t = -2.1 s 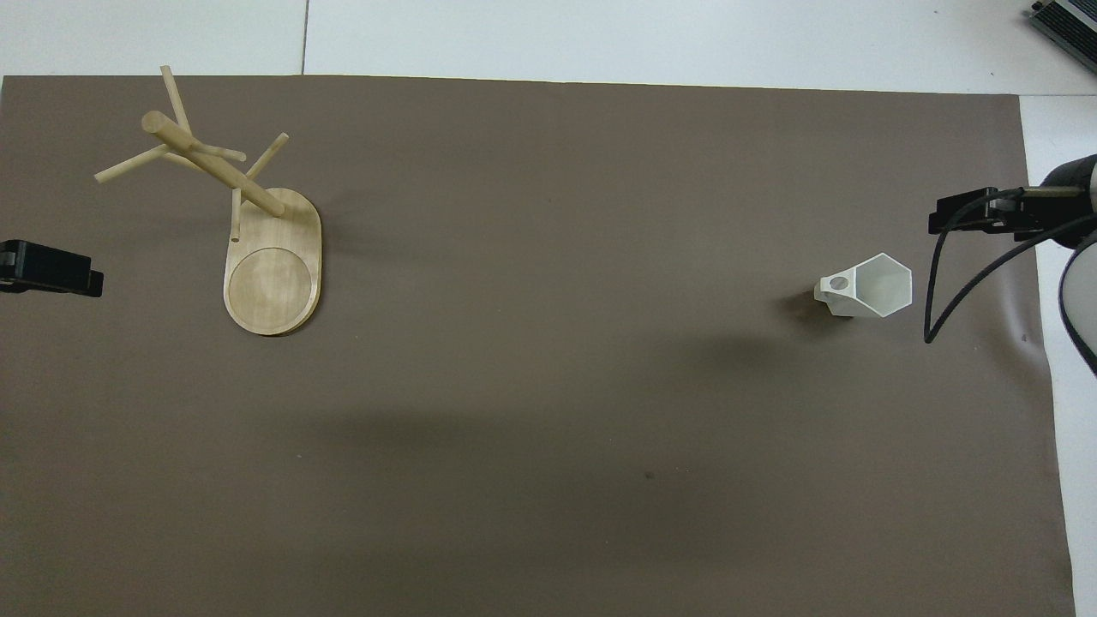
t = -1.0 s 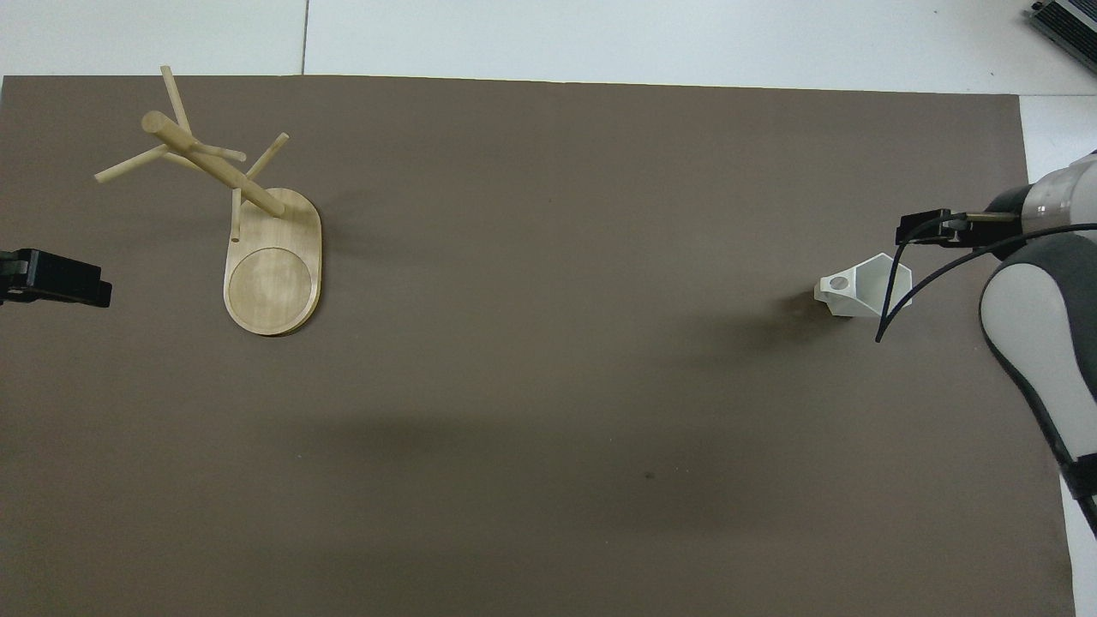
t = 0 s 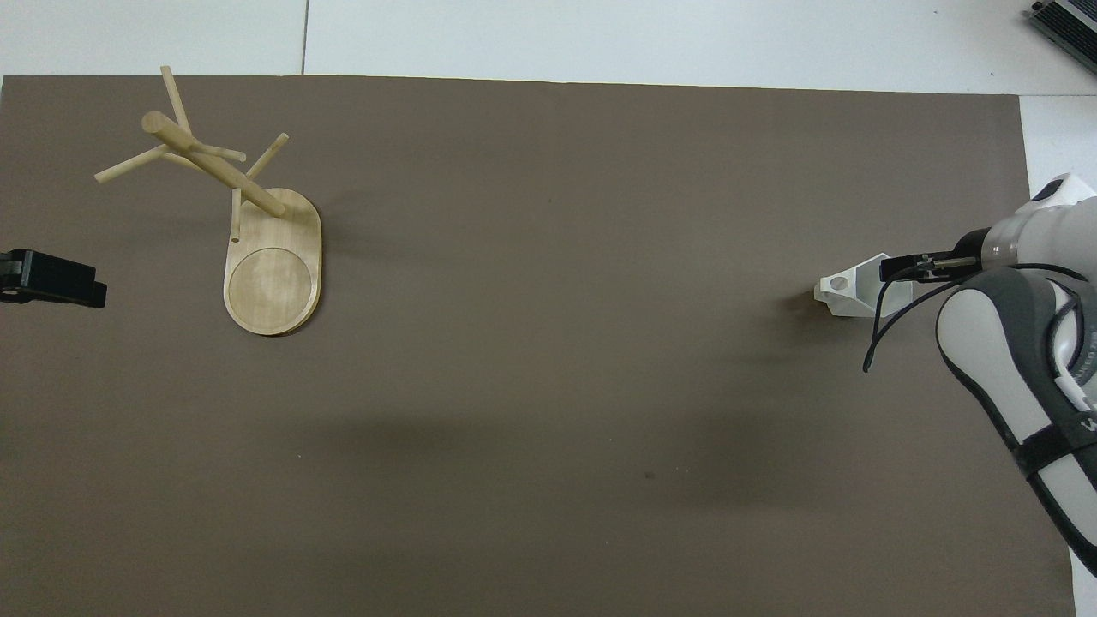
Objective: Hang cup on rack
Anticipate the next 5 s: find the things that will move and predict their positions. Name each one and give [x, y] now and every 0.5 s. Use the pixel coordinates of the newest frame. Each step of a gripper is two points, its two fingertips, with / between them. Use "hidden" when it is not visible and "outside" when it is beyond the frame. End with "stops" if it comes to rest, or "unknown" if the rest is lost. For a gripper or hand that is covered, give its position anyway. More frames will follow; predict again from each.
white faceted cup: [867, 286] [867, 286] [866, 286] [861, 283] [840, 270] [794, 251] [679, 269] [601, 292] [538, 278] [464, 255] [445, 255]
robot's left gripper: [97, 293]/outside [96, 293]/outside [96, 294]/outside [96, 294]/outside [103, 293]/[3, 292] [138, 276]/[41, 272] [246, 263]/[158, 270] [311, 224]/[242, 274] [339, 184]/[305, 268] [399, 206]/[383, 292] [405, 217]/[403, 300]
robot's right gripper: [949, 270]/[884, 272] [936, 287]/[875, 289] [918, 287]/[882, 288] [894, 284]/[892, 284] [888, 269]/[886, 269] [831, 251]/[829, 251] [708, 268]/[707, 268] [639, 290]/[637, 290] [575, 280]/[574, 280] [508, 266]/[506, 265] [491, 268]/[490, 267]

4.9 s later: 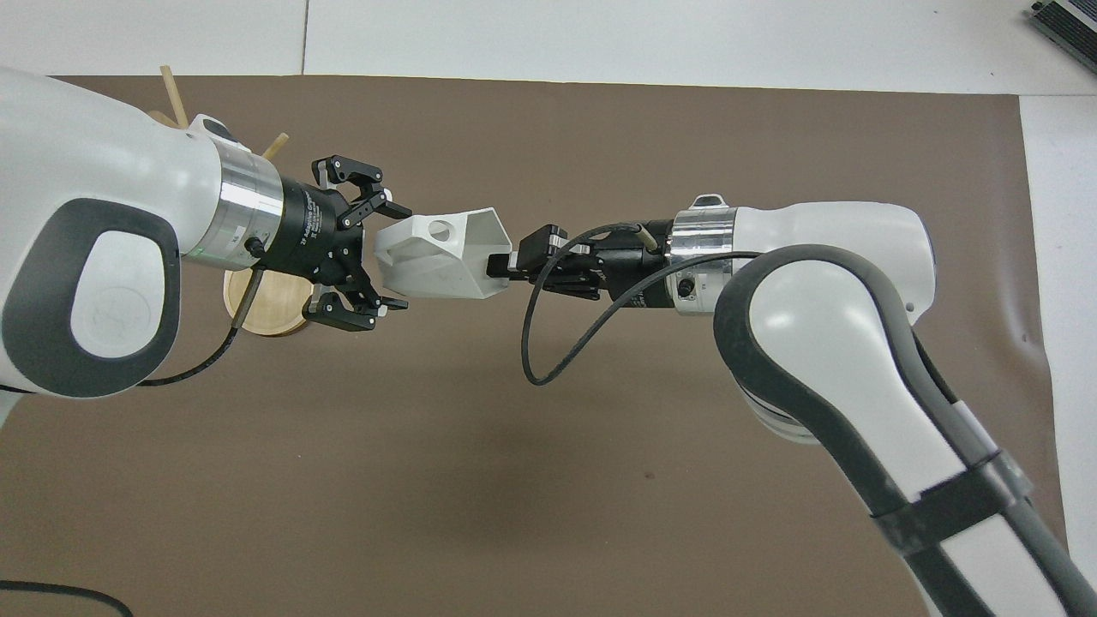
white faceted cup: [446, 255] [444, 255] [439, 254] [437, 249] [424, 226] [399, 193] [346, 161] [314, 151] [286, 148] [266, 153] [256, 161]
robot's left gripper: [404, 215]/[400, 298] [416, 231]/[418, 306] [414, 238]/[416, 296] [411, 237]/[414, 295] [394, 222]/[405, 278] [373, 205]/[396, 253] [323, 187]/[359, 220] [302, 184]/[342, 207] [278, 188]/[318, 202] [267, 194]/[307, 200] [253, 204]/[294, 207]
robot's right gripper: [492, 268]/[490, 267] [491, 267]/[490, 266] [488, 265]/[486, 264] [492, 269]/[483, 263] [524, 271]/[485, 243] [561, 239]/[520, 207] [641, 227]/[586, 218] [753, 242]/[692, 249] [882, 246]/[816, 248] [917, 242]/[849, 240] [937, 238]/[866, 235]

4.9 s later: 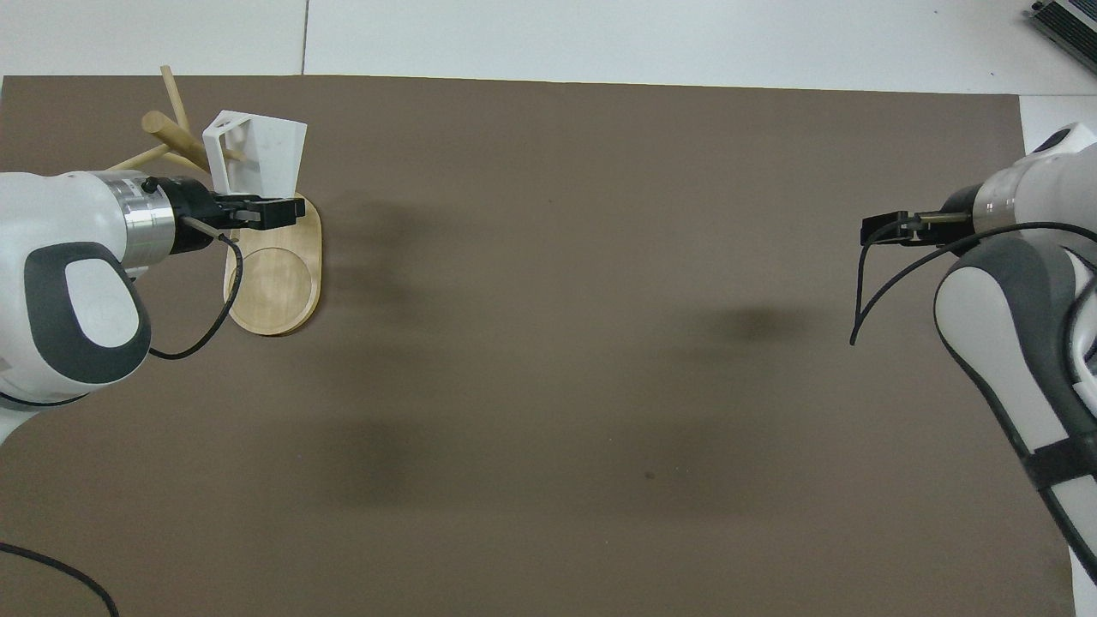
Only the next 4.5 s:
robot's left gripper: [259, 199]/[299, 202] [255, 210]/[294, 213] [231, 218]/[290, 228] [205, 239]/[265, 270] [221, 244]/[255, 307] [239, 249]/[229, 322] [227, 266]/[178, 329] [194, 271]/[117, 300] [136, 266]/[42, 267] [127, 272]/[31, 261]
robot's right gripper: [936, 238]/[866, 236] [935, 238]/[865, 236] [935, 238]/[865, 236] [935, 238]/[865, 236] [941, 255]/[869, 253] [979, 250]/[900, 251] stops

